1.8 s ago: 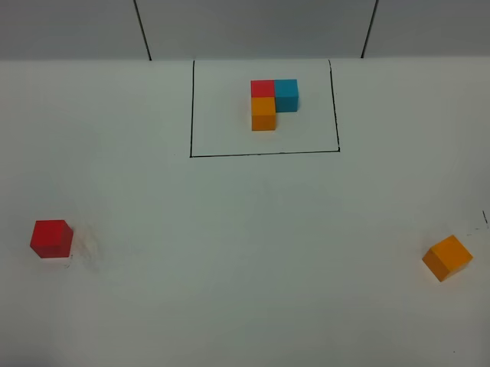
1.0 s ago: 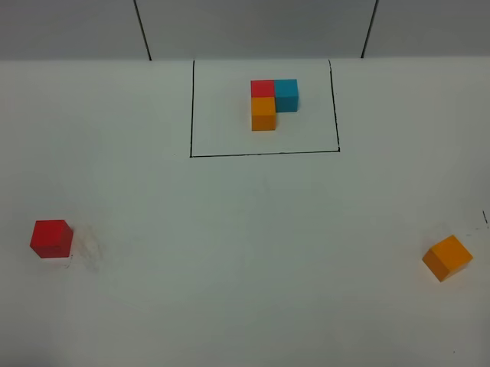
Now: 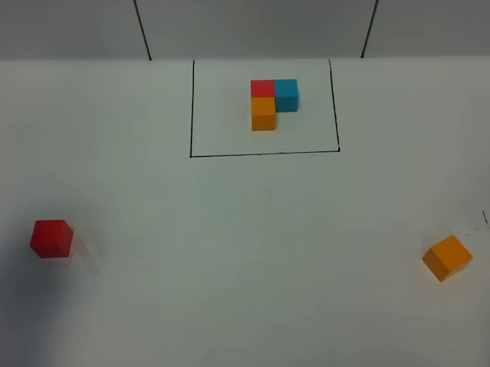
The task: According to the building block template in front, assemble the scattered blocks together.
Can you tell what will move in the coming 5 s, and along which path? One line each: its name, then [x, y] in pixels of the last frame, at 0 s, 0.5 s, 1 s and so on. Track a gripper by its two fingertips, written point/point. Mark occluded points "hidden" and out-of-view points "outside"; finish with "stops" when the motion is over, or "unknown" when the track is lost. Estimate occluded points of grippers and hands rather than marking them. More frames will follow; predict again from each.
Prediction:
red cube: [52, 239] [52, 239] [52, 239] [52, 239] [53, 237] [53, 236] hidden [251, 180] [266, 191] [265, 195] [265, 196]
left gripper: outside [32, 219]/[0, 219] [74, 226]/[12, 226] [79, 234]/[20, 236] [74, 236]/[28, 235] [110, 216]/[80, 209] [195, 189]/[182, 169] [256, 195]/[252, 169] [269, 207]/[269, 180] [267, 217]/[271, 181] outside

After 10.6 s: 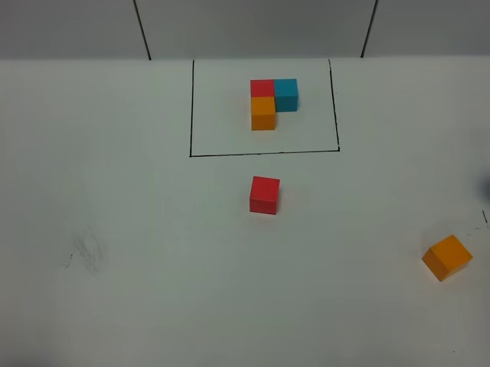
blue cube: hidden hidden hidden hidden hidden [323, 187] [304, 191] [294, 193] [290, 195] [292, 199] [292, 200]
right gripper: outside outside outside outside outside [323, 200]/[324, 174] [306, 205]/[306, 178] [296, 206]/[295, 180] [293, 209]/[290, 181] [296, 225]/[291, 175] [323, 210]/[336, 162]

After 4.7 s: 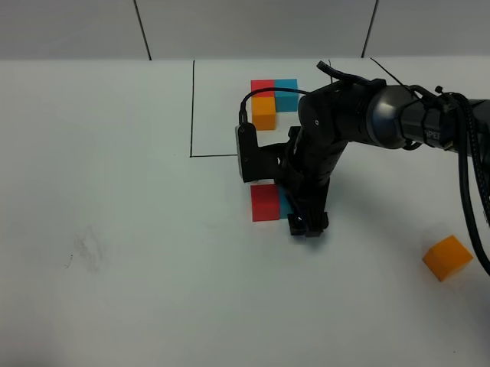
orange cube: [447, 258] [447, 258] [447, 258] [447, 258] [447, 258] hidden [418, 240] [357, 258] [301, 265] [270, 249] [267, 235]
right gripper: [297, 231]/[292, 173] [338, 199]/[362, 156] [412, 255]/[452, 216] [425, 283]/[464, 238] [440, 283]/[459, 239] [454, 278]/[440, 246] [431, 260]/[418, 231] [350, 269]/[366, 261] [282, 272]/[320, 276] [247, 257]/[291, 256] [245, 243]/[289, 242]

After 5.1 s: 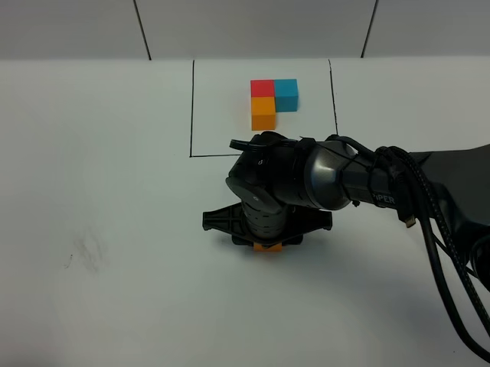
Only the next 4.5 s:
right gripper: [246, 241]/[289, 240] [243, 237]/[287, 235] [242, 237]/[286, 235] [239, 234]/[306, 230] [324, 158]/[394, 149] [464, 43]/[488, 32] outside outside outside outside

